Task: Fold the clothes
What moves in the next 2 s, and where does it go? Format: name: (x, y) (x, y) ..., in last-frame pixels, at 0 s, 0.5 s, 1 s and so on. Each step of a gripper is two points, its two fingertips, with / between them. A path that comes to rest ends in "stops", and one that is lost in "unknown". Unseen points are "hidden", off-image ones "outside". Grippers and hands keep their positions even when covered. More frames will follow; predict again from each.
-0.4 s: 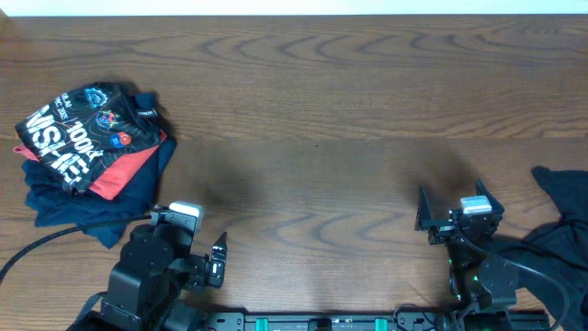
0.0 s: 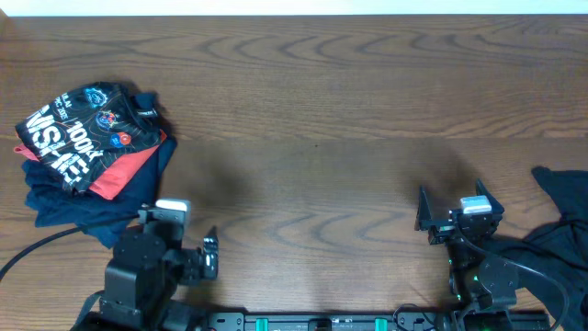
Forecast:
robot's left gripper: (161, 221)/(215, 228) (164, 202)/(212, 201) (162, 188)/(210, 186) stops

